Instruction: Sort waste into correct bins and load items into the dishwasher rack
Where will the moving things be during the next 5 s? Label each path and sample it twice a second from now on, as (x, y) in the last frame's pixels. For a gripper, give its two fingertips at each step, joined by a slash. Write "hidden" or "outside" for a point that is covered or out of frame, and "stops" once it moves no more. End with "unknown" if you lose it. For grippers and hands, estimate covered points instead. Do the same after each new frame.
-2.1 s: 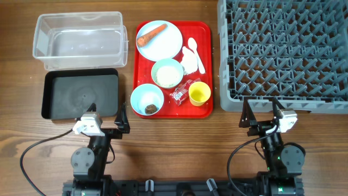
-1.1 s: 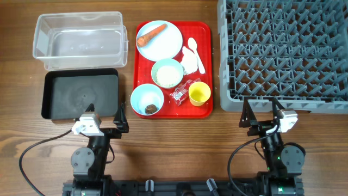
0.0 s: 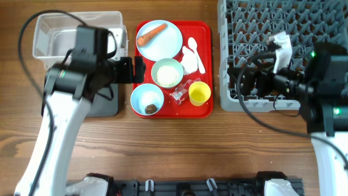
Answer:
yellow cup: (200, 93) (200, 93) (200, 93) (200, 93) (198, 91) (190, 64) (195, 54) (195, 51) (195, 47) (223, 64) (263, 89)
robot's left gripper: (115, 66)/(144, 67) (148, 61)/(170, 61) (170, 71)/(189, 72) (187, 82)/(198, 85) (191, 86)/(191, 86) (178, 59)/(178, 59) (186, 47)/(186, 47) (187, 45)/(186, 45) (187, 41)/(187, 41) (187, 39)/(188, 40) (178, 57)/(185, 57)
robot's right gripper: (229, 70)/(251, 59) (227, 63)/(249, 61) (229, 63)/(251, 62) (228, 65)/(250, 64) (229, 65)/(252, 65) (224, 60)/(243, 58) (198, 63)/(206, 49) (197, 64)/(204, 50) (198, 62)/(202, 53) (233, 53)/(242, 50) (258, 93)/(274, 100)

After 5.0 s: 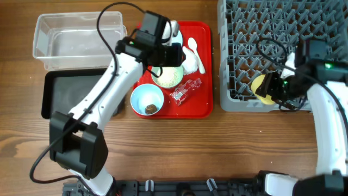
yellow cup: (263, 89) (255, 89) stops
green bowl: (167, 73) (167, 73) (167, 73) (167, 73) (167, 73) (154, 74) (131, 74) (107, 81) (100, 84) (102, 82) (94, 84)
white rice: (167, 75) (167, 75) (167, 75) (167, 75) (167, 75) (153, 76) (130, 77) (103, 85) (94, 96) (95, 102) (95, 100)
robot's left gripper: (178, 57)/(184, 57) (175, 60)/(183, 60) (158, 70)/(169, 69) (141, 63)/(162, 64) (174, 68)/(186, 73) (183, 77)/(183, 77) (169, 62)/(170, 62) (113, 71)/(113, 71) (94, 77)/(94, 77) (95, 75)/(95, 75) (86, 76)/(86, 76)
robot's right gripper: (258, 92)/(274, 99) (250, 88)/(272, 99) (227, 54)/(251, 58) (199, 55)/(222, 55) (235, 51)/(258, 57) (235, 51)/(259, 57) stops

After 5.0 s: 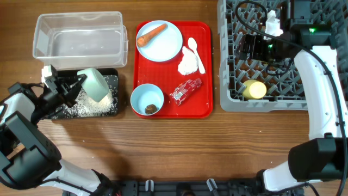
green bowl: (94, 84) (144, 66) (162, 71) (169, 71) (168, 71) (166, 71) (187, 51) (238, 9) (268, 7) (259, 10) hidden
robot's left gripper: (86, 76)/(86, 76) (153, 64)/(153, 64) (173, 73)/(178, 74) (116, 57)/(135, 51) (96, 71)/(115, 61) (96, 72)/(116, 61) (93, 73)/(119, 60) stops
robot's right gripper: (236, 53)/(261, 58) (236, 53)/(261, 58) (236, 53)/(262, 58) (185, 52)/(207, 50) (175, 76)/(186, 74) (177, 77)/(184, 76) (185, 69)/(186, 69) outside (273, 2)/(274, 2) (264, 1)/(264, 1) (243, 15)/(246, 12)

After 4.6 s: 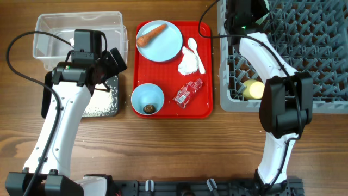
light blue bowl: (147, 99) (147, 99) (147, 99) (147, 99) (147, 99) (145, 99) (145, 98) (132, 94) (109, 89) (96, 83) (119, 76)
brown food lump: (149, 109) (149, 109) (149, 109) (149, 109) (148, 109) (146, 109) hidden hidden hidden hidden (83, 107)
robot's left gripper: (93, 74)/(119, 61) (93, 74)/(119, 61) (94, 74)/(119, 62) (134, 92)/(147, 90) (165, 99)/(169, 99) (163, 102)/(167, 103) (160, 100)/(164, 101) (150, 85)/(150, 85) (92, 86)/(92, 86) (87, 76)/(87, 76) (126, 70)/(126, 70)
robot's right gripper: (262, 1)/(262, 1) (230, 26)/(236, 18) (209, 31)/(237, 18) (188, 66)/(210, 57) (201, 59)/(223, 53) stops

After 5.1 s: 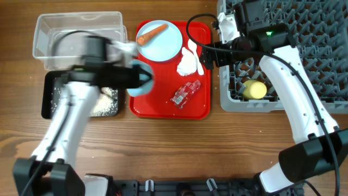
light blue bowl: (139, 78) (145, 89) (147, 94) (147, 94) (149, 93) (220, 24) (278, 27) (266, 43) hidden hidden (240, 62)
robot's left gripper: (147, 75)/(147, 75) (162, 99)/(164, 99) (118, 62)/(146, 60) (65, 79)/(87, 59) (66, 79)/(87, 59) (66, 80)/(88, 60) stops
robot's right gripper: (200, 60)/(224, 54) (201, 62)/(225, 56) (197, 52)/(220, 48) (157, 90)/(170, 87) (164, 90)/(164, 90) (241, 28)/(241, 28) (287, 34)/(288, 34) (270, 43)/(271, 43) (257, 45)/(257, 45) (228, 72)/(242, 66) (196, 54)/(224, 48)

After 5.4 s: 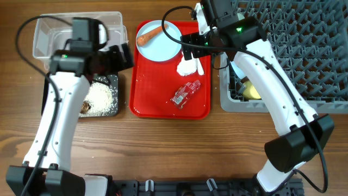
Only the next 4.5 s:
crumpled white napkin: (187, 63) (187, 63) (185, 65) (181, 68) hidden (73, 47) (73, 47) hidden (75, 47) (75, 47)
red wrapper: (185, 94) (185, 94) (185, 94) (185, 94) (185, 94) (185, 94) (183, 91) (135, 57) hidden (110, 44)
robot's left gripper: (105, 65)/(131, 57) (172, 57)/(195, 64) (179, 57)/(194, 63) (171, 47)/(171, 47) (83, 29)/(108, 23) (157, 64)/(179, 74) (184, 94)/(185, 95) (136, 24)/(136, 24) (98, 32)/(122, 29) (140, 24)/(162, 33)
robot's right gripper: (183, 48)/(209, 42) (241, 33)/(268, 39) (241, 37)/(267, 42) (240, 40)/(267, 45) (240, 42)/(267, 47) (240, 44)/(267, 47) stops

